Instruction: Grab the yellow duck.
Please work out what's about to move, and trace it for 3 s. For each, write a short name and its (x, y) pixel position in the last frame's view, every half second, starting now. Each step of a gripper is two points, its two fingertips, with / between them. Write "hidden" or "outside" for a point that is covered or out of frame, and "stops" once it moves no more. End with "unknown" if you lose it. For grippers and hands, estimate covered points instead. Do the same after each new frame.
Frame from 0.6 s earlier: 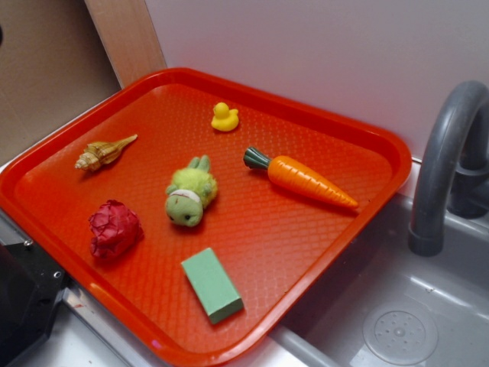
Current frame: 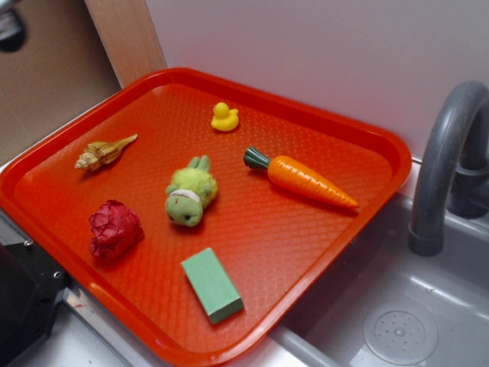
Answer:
robot's right gripper: outside/(19, 40) (103, 5)/(152, 11) (174, 15)/(222, 26) (218, 56)/(262, 74) (199, 88)/(239, 106) (212, 117)/(251, 131) (198, 100)/(228, 111)

